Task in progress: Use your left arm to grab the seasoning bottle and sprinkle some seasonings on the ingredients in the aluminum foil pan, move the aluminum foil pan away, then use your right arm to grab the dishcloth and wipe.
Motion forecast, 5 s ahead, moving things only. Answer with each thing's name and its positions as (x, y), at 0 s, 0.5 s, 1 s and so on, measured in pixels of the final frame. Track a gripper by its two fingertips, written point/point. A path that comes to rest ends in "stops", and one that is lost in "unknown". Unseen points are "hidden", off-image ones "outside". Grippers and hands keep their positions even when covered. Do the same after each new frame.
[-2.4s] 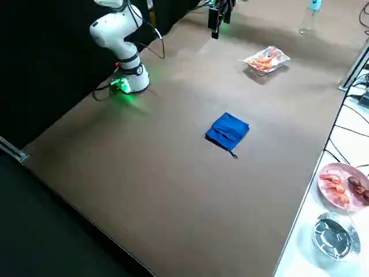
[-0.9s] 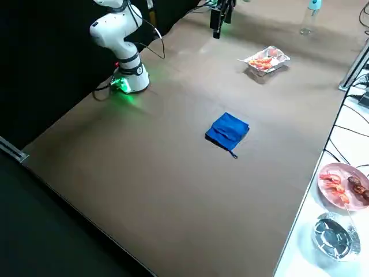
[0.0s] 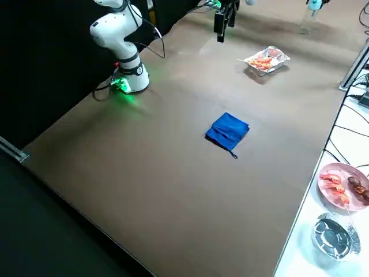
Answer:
clear seasoning bottle with blue cap: (310, 16) (310, 16) (310, 16) (310, 16) (310, 16) (310, 16) (310, 16) (310, 16) (310, 15) (309, 13) (309, 9)

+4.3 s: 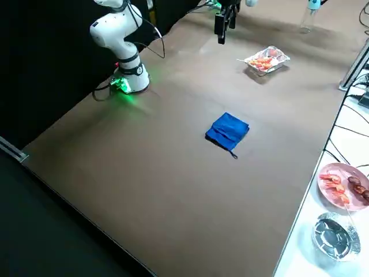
clear seasoning bottle with blue cap: (310, 15) (309, 10) (309, 6) (303, 12) (296, 20) (292, 27) (295, 28) (296, 29) (296, 27) (297, 24) (298, 20)
robot's left gripper: (313, 10)/(310, 9) (314, 6)/(311, 5) outside (310, 1)/(306, 0) (303, 12)/(299, 11) (298, 18)/(294, 17) (301, 18)/(298, 18) (303, 16)/(299, 15) (302, 16)/(299, 15) (303, 15)/(300, 14) (305, 11)/(302, 10)
robot's right gripper: (222, 43)/(231, 29) (222, 43)/(231, 29) (221, 43)/(231, 29) (221, 43)/(230, 29) (224, 48)/(233, 34) (224, 50)/(233, 36) (224, 57)/(233, 43) (226, 61)/(234, 46) stops

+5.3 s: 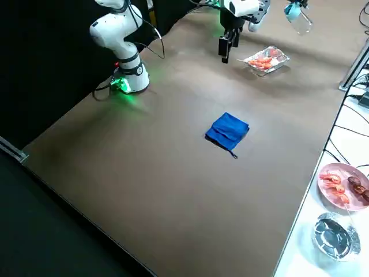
clear seasoning bottle with blue cap: (299, 18) (306, 12) (314, 5) (319, 2) (318, 4) (317, 7) (315, 11) (312, 15) stops
robot's left gripper: (304, 8)/(301, 7) outside outside outside outside (323, 3)/(320, 1) (319, 7)/(316, 6) (316, 10)/(313, 9) (320, 11)/(312, 8) outside outside

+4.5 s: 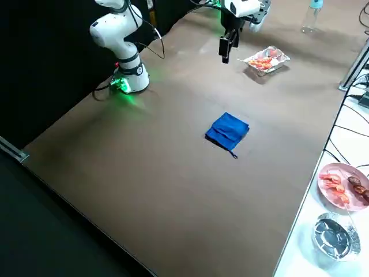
aluminum foil pan with shrimp: (266, 61) (266, 61) (266, 61) (266, 61) (266, 61) (266, 61) (267, 61) (266, 60) (264, 59) (258, 56) (249, 51)
blue dishcloth: (228, 132) (228, 132) (228, 132) (228, 132) (228, 132) (228, 132) (228, 132) (228, 131) (229, 130) (234, 117) (242, 97)
robot's left gripper: outside outside (294, 17)/(296, 10) (281, 32)/(286, 25) (278, 40)/(285, 35) (275, 53)/(282, 48) (277, 53)/(278, 52) (277, 52)/(278, 52) (276, 52)/(276, 52) (267, 38)/(267, 38) (253, 29)/(253, 29)
robot's right gripper: (226, 61)/(235, 47) (226, 61)/(235, 47) (227, 62)/(235, 47) (227, 75)/(235, 60) (232, 108)/(240, 93) (237, 127)/(243, 114) (234, 130)/(238, 118) (230, 132)/(234, 122) (232, 129)/(233, 126) (238, 120)/(238, 119) (250, 84)/(251, 83)

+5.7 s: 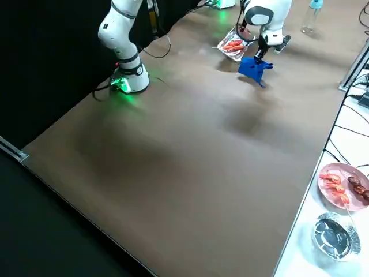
aluminum foil pan with shrimp: (236, 44) (233, 48) (231, 50) stops
blue dishcloth: (254, 69) (255, 70) (259, 69) (265, 67) (269, 66) (268, 65) (268, 65) (268, 66) (269, 71) (266, 80) (255, 97)
robot's left gripper: (244, 31)/(244, 31) (240, 34)/(240, 33) (242, 35)/(243, 32) (278, 24)/(281, 19) (296, 8)/(301, 3) outside outside outside outside stops
robot's right gripper: (259, 62)/(259, 61) (258, 69)/(259, 68) (263, 66)/(265, 66) (274, 59)/(275, 59) (273, 70)/(275, 69) (274, 75)/(275, 75) (272, 63)/(273, 62) (272, 64)/(273, 64) (272, 73)/(274, 73) (274, 69)/(276, 68) (260, 93)/(261, 91)

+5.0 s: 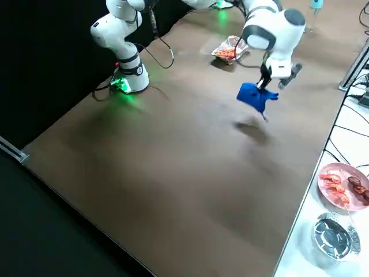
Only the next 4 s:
blue dishcloth: (255, 97) (238, 119) (223, 137) (226, 135) (228, 132) stops
robot's right gripper: (260, 93)/(261, 91) (239, 121)/(240, 119) (228, 133)/(229, 131) (234, 127)/(234, 125) (233, 130)/(237, 119) (246, 118)/(251, 102) (246, 74)/(250, 60) (236, 37)/(241, 24) (231, 34)/(236, 21)

